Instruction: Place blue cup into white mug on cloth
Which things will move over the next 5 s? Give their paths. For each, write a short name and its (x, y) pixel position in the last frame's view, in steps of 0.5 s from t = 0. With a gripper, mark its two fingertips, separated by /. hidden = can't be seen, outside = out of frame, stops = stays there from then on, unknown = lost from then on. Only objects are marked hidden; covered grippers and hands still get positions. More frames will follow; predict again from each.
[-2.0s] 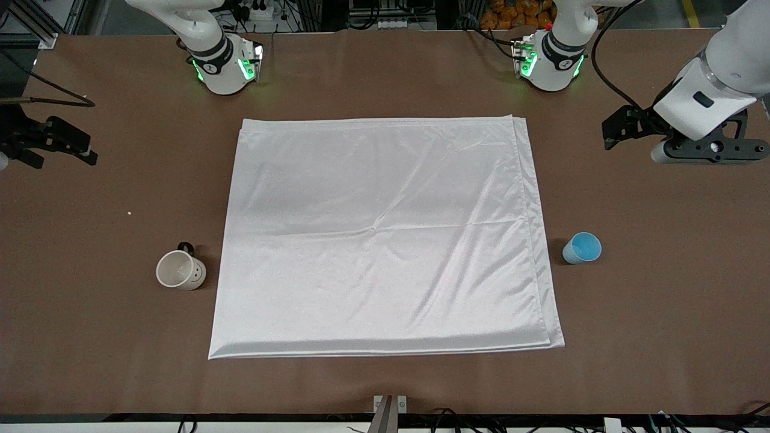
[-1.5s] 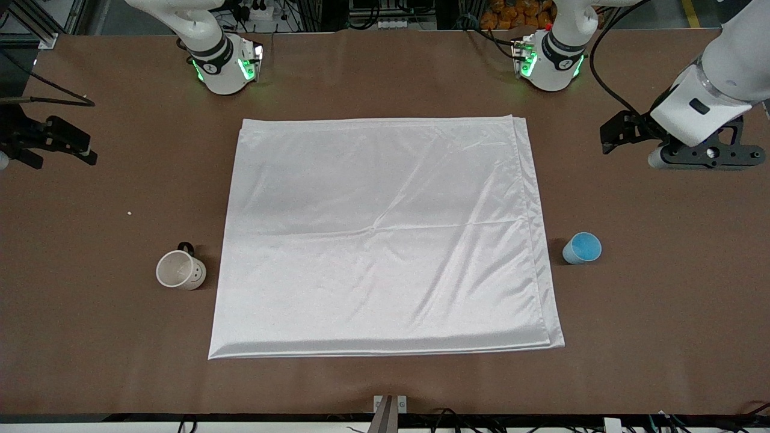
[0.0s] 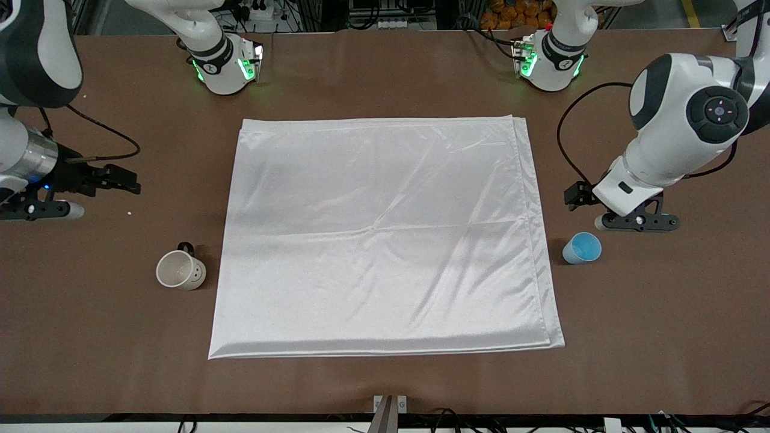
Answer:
white mug: (182, 268) (182, 268) (182, 268) (182, 268) (182, 268) (181, 273) (180, 280) (219, 279) (315, 254) (384, 233) (408, 223)
robot's left gripper: (572, 208)/(614, 209) (559, 224)/(597, 226) (554, 236)/(591, 238) (559, 249)/(595, 251) (550, 253)/(584, 255) (546, 252)/(579, 254) (550, 252)/(571, 254) (561, 254)/(564, 255) (561, 254)/(564, 255) (564, 257)/(567, 257) (572, 258)/(575, 258)
robot's right gripper: (96, 192)/(137, 190) (139, 218)/(174, 216) (159, 241)/(192, 239) (159, 245)/(191, 245) (166, 249)/(194, 248) (177, 250)/(187, 250) (176, 258)/(183, 257) (217, 255)/(224, 254) (310, 229)/(318, 228) (375, 209)/(382, 208) (398, 202)/(404, 200)

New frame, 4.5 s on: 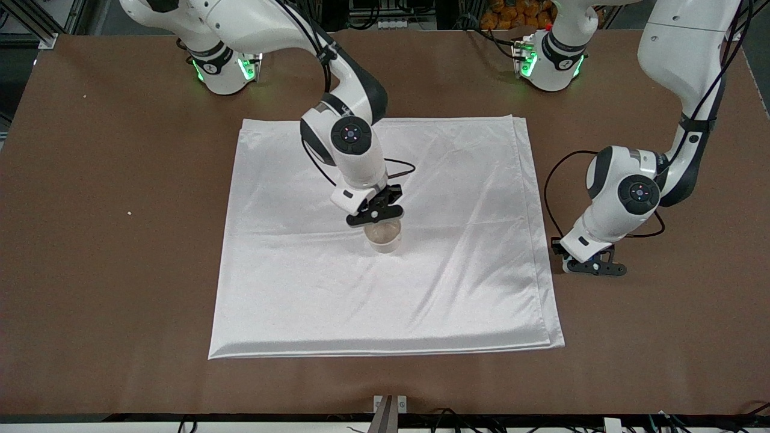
white mug: (384, 233) (408, 223) stops
blue cup: hidden hidden hidden hidden (464, 220) (443, 216) (421, 218) (414, 221) stops
robot's left gripper: (564, 257)/(567, 257) (572, 258)/(575, 258) (571, 254)/(575, 254) (547, 248)/(551, 249) (481, 225)/(484, 226) (424, 205)/(427, 206) (402, 215)/(405, 217) (400, 220)/(403, 221) (394, 216)/(397, 217) stops
robot's right gripper: (375, 209)/(382, 208) (398, 202)/(404, 200) (392, 208)/(413, 203) (333, 196)/(371, 191) (234, 187)/(279, 181) (111, 173)/(159, 175) (50, 174)/(98, 175) (47, 178)/(96, 177) stops

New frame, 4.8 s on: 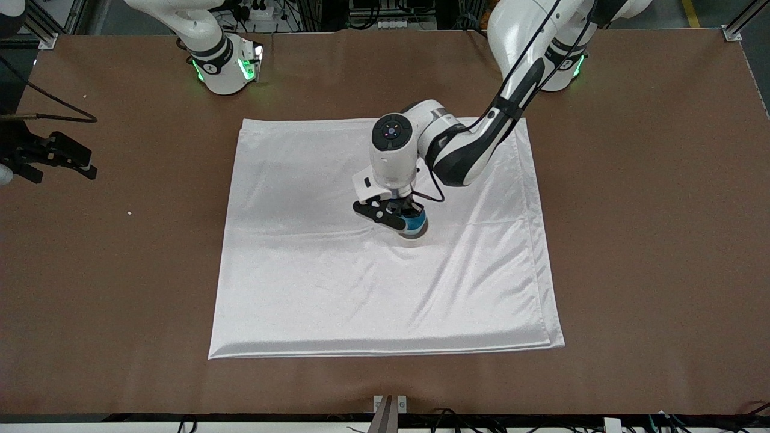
robot's left gripper: (396, 215)/(399, 216) (391, 213)/(403, 218) (380, 207)/(413, 220) (407, 174)/(447, 185) (468, 131)/(515, 136) (522, 123)/(569, 121) (549, 118)/(597, 116) (554, 120)/(601, 118) (579, 139)/(627, 135) (592, 146)/(640, 141) (593, 147)/(641, 143)
robot's right gripper: (43, 178)/(93, 175) (49, 172)/(99, 168) (54, 168)/(102, 164) stops

